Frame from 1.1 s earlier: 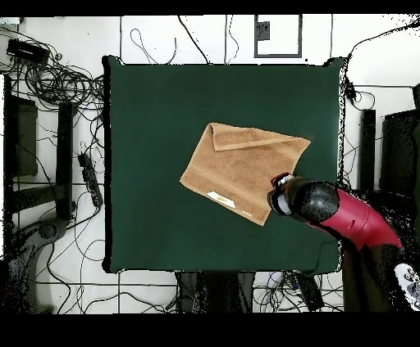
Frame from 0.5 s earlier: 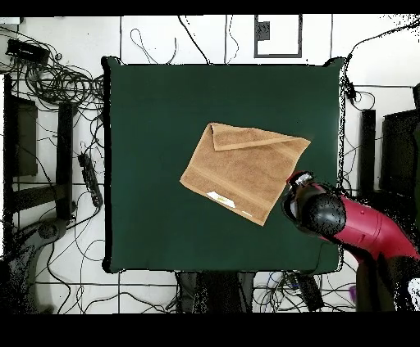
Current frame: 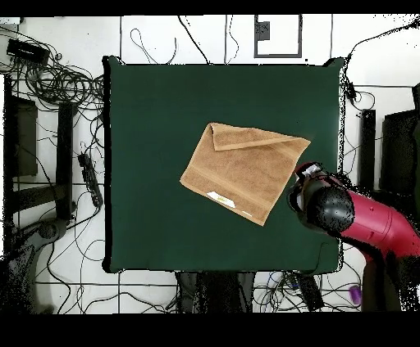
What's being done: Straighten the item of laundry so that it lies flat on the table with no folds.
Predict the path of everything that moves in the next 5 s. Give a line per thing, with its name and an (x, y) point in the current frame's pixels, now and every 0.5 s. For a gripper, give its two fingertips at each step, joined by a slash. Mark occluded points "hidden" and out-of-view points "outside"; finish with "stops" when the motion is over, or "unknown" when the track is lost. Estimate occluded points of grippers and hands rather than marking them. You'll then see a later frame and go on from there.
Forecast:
gripper: (314, 174)/(314, 174) (323, 158)/(323, 158) (311, 143)/(311, 143) (293, 134)/(293, 134) (281, 134)/(281, 134) (274, 133)/(274, 133) (273, 136)/(273, 136) (277, 138)/(277, 138) (279, 136)/(279, 136) (271, 137)/(271, 137) (271, 141)/(271, 141)

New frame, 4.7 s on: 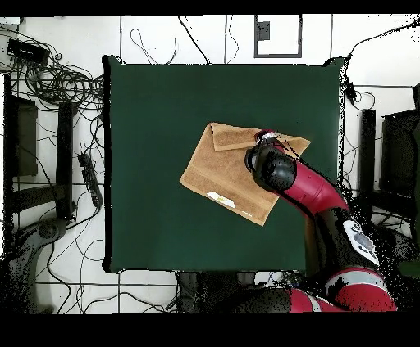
gripper: (270, 138)/(270, 138) (272, 142)/(272, 142) (275, 143)/(275, 143) (275, 143)/(275, 143) (275, 144)/(275, 144) (273, 150)/(273, 150) (270, 154)/(270, 154) (268, 155)/(268, 155) (269, 153)/(269, 153) (273, 149)/(273, 149) (282, 148)/(282, 148)

